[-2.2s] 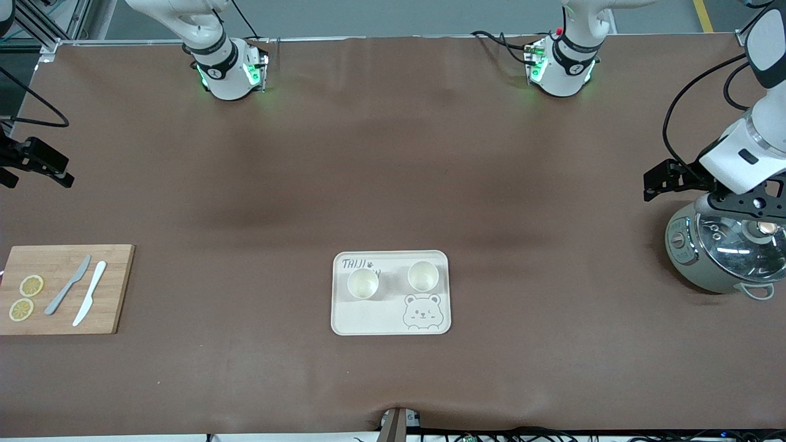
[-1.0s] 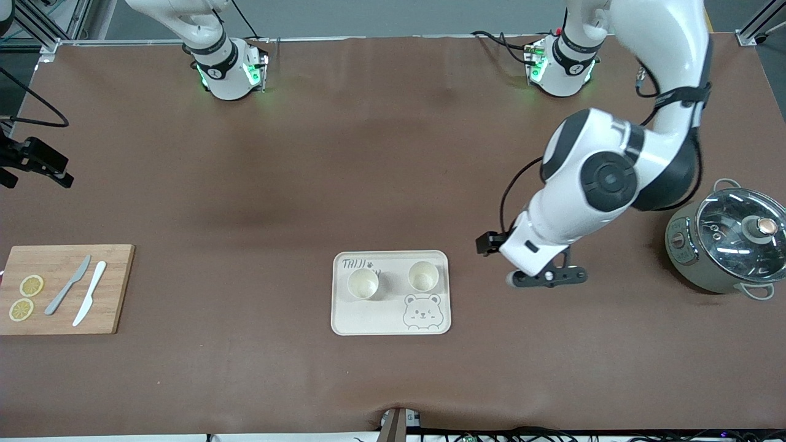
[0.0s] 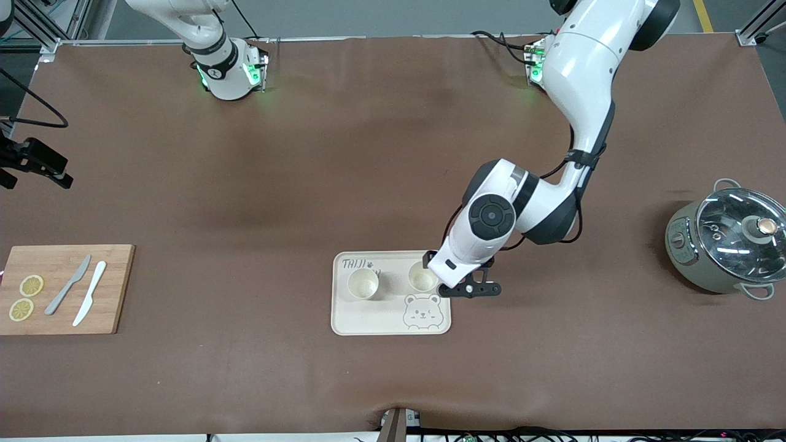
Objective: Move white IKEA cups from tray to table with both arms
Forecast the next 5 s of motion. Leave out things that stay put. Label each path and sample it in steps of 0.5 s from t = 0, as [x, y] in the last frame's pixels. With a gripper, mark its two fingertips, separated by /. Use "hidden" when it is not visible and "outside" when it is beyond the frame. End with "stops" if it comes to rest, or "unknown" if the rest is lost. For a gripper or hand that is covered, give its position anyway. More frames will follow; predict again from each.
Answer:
white cup: [422, 276] [422, 276] [422, 276] [423, 278] [426, 282] [474, 272] [543, 248] [552, 232] [556, 221] [550, 227] [548, 233]
robot's left gripper: [433, 267]/[469, 266] [425, 277]/[460, 277] [423, 284]/[456, 284] [422, 288]/[451, 286] [433, 289]/[438, 288] [478, 279]/[480, 279] [567, 247]/[569, 247] [577, 232]/[578, 232] [564, 228]/[565, 229] [559, 232]/[560, 232] [554, 240]/[555, 240]
robot's right gripper: [18, 185]/[69, 185] [27, 194]/[78, 193] [88, 219]/[127, 218] [172, 251]/[211, 256] [259, 257]/[298, 259] [299, 262]/[336, 262] [314, 269]/[348, 272] [324, 270]/[356, 276] [337, 269]/[369, 276] [335, 273]/[366, 280] [338, 276]/[364, 281]

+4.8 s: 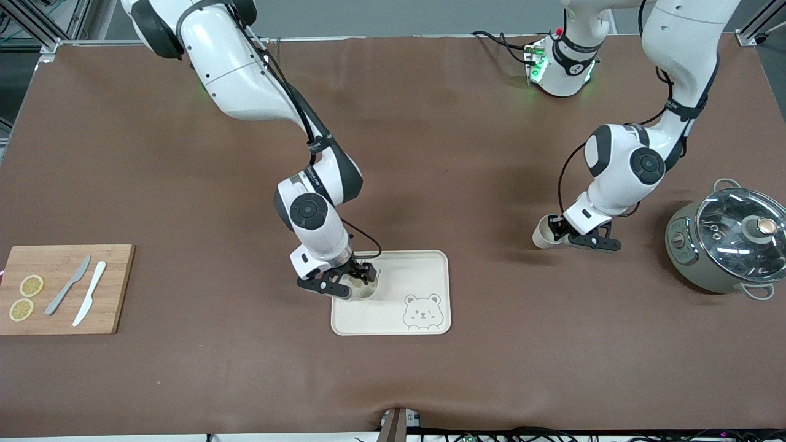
white cup: [364, 284] [364, 284] [363, 283] [348, 281] [266, 278] [183, 276] [170, 280] [175, 283] [176, 284] stops
robot's left gripper: [556, 238]/[557, 238] [550, 240]/[558, 241] [552, 232]/[581, 239] [589, 232]/[624, 240] [643, 285]/[680, 291] [562, 299]/[603, 298] [622, 232]/[675, 230] [647, 175]/[701, 180] [642, 165]/[693, 173] [641, 166]/[691, 174] [658, 175]/[713, 182]
robot's right gripper: [335, 275]/[366, 281] [344, 278]/[358, 281] [351, 280]/[352, 281] [349, 280]/[351, 280] [287, 258]/[288, 258] [161, 279]/[163, 278] [160, 289]/[161, 289] [162, 286]/[163, 286] [166, 291]/[168, 290] [170, 292]/[171, 291] [173, 295]/[174, 294]

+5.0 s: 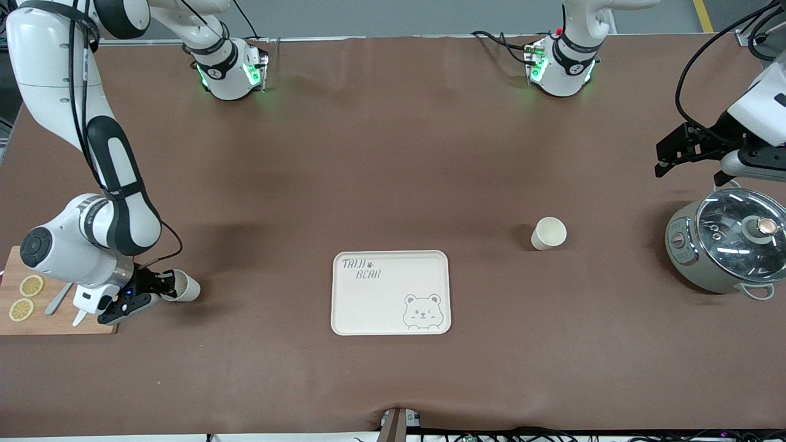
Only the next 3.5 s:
robot's right gripper: [173, 295]/[174, 294] [174, 295]/[175, 295] [170, 298]/[179, 294] [155, 304]/[185, 289] [152, 306]/[183, 290] [121, 289]/[155, 275] [58, 205]/[107, 201] [15, 176]/[66, 174]

